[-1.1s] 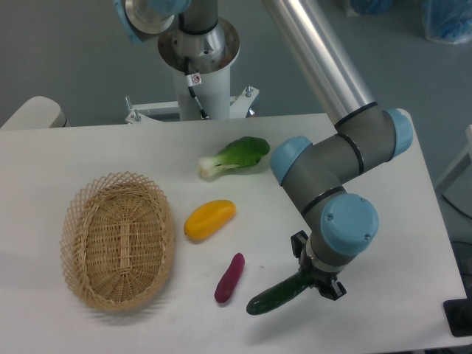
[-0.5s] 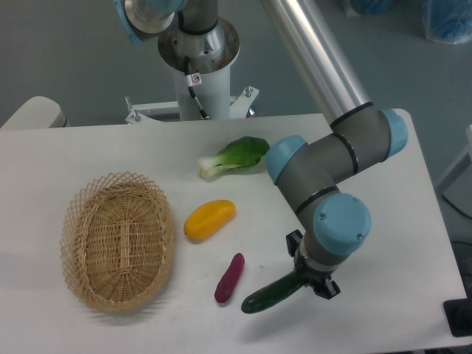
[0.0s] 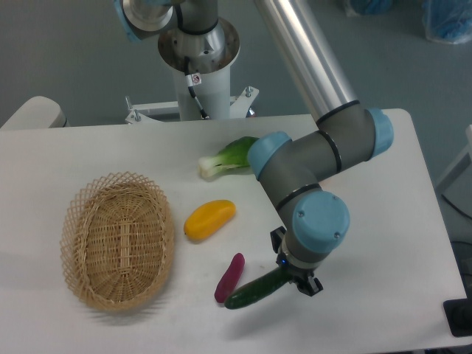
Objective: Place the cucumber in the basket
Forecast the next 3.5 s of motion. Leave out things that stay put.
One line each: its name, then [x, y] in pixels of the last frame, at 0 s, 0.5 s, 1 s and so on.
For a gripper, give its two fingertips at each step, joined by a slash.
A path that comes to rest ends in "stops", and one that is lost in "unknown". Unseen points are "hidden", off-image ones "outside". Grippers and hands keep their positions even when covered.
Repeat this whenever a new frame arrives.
dark green cucumber: [260, 288] [215, 272] [170, 256] [136, 243] [129, 239] stops
gripper: [293, 275]/[290, 271] [259, 257]/[257, 254] [201, 239]/[199, 235] [169, 222]/[166, 218] [156, 219]/[148, 212] [163, 229]/[132, 203] [171, 241]/[139, 215] [222, 256]/[190, 229]

